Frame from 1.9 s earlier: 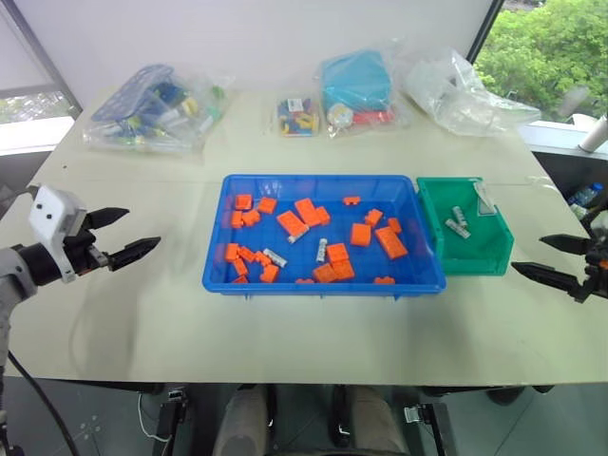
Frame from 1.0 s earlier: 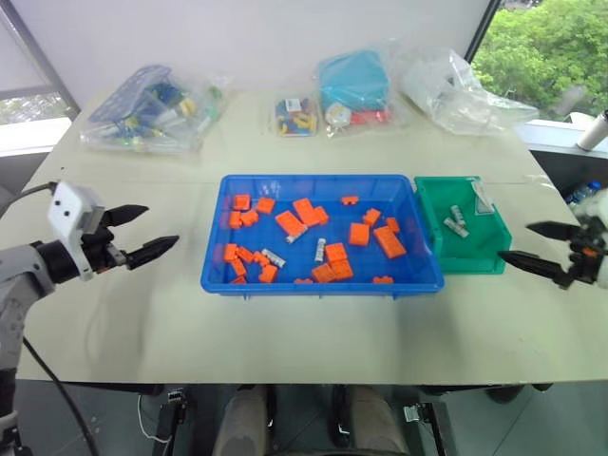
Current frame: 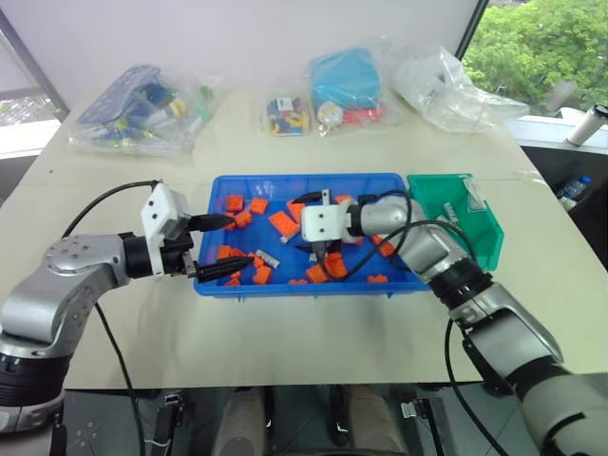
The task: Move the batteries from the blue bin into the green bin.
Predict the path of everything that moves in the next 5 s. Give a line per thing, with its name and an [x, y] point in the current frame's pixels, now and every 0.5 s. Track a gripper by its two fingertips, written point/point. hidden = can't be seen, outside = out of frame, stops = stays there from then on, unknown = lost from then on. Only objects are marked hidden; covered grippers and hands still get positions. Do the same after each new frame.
grey battery: [271, 258] [271, 258] [271, 258] [271, 258] [271, 258] [271, 258] [268, 258] [265, 256] [264, 256] [306, 224] [416, 216]
long orange brick: [289, 224] [284, 223] [270, 220] [239, 227] [239, 233] [240, 239] stops
left gripper: [235, 220]/[255, 258] [234, 224]/[255, 263] [234, 219]/[255, 258] [236, 215]/[255, 255] [236, 213]/[256, 252] [236, 210]/[256, 249] [236, 214]/[256, 253] [236, 219]/[255, 257] [234, 219]/[253, 258] [241, 219]/[257, 262] [258, 206]/[272, 250]
right gripper: [291, 201]/[295, 246] [284, 216]/[291, 239] [277, 226]/[280, 233] [246, 233]/[248, 240] [260, 237]/[259, 247] [274, 241]/[270, 255] [275, 247]/[270, 258] [272, 250]/[265, 263] [267, 253]/[262, 264] [313, 220]/[308, 232] [422, 212]/[411, 223]

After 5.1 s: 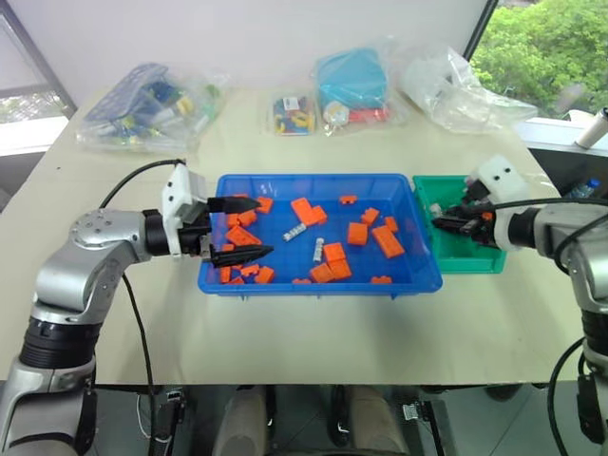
grey battery: [438, 214] [442, 245] hidden hidden hidden [450, 249] hidden hidden hidden hidden hidden
grey battery: [294, 232] [294, 232] [294, 232] [288, 231] [364, 198] [432, 189] hidden hidden hidden hidden hidden
left gripper: [261, 203]/[275, 248] [260, 201]/[275, 245] [259, 201]/[274, 246] [247, 198]/[266, 242] [257, 197]/[274, 241] [267, 197]/[280, 241] [270, 201]/[281, 246] [263, 200]/[278, 245] [253, 200]/[271, 244] [252, 197]/[271, 241] [257, 201]/[274, 246]
right gripper: [444, 210]/[431, 221] [409, 146]/[378, 178] [293, 211]/[282, 236] [285, 226]/[280, 239] [363, 194]/[355, 204] [421, 189]/[409, 200] [359, 206]/[341, 229] [325, 227]/[307, 255] [317, 236]/[308, 261] [321, 238]/[317, 267] [332, 237]/[326, 263]

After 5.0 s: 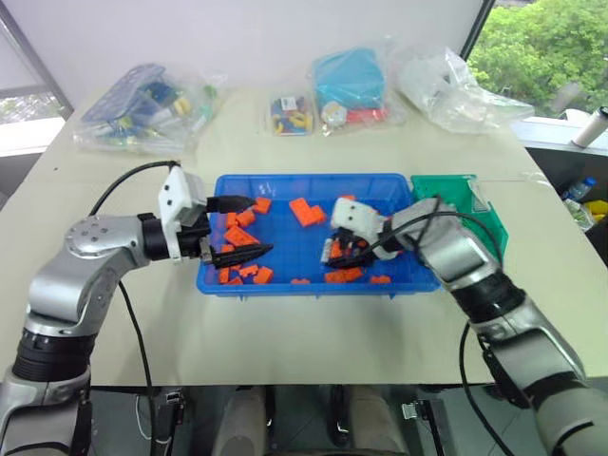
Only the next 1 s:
grey battery: [327, 250] [449, 202] [452, 235]
left gripper: [257, 201]/[274, 246] [280, 219]/[290, 266] [263, 210]/[275, 255]
right gripper: [332, 237]/[326, 263] [463, 197]/[435, 215] [510, 196]/[475, 223]

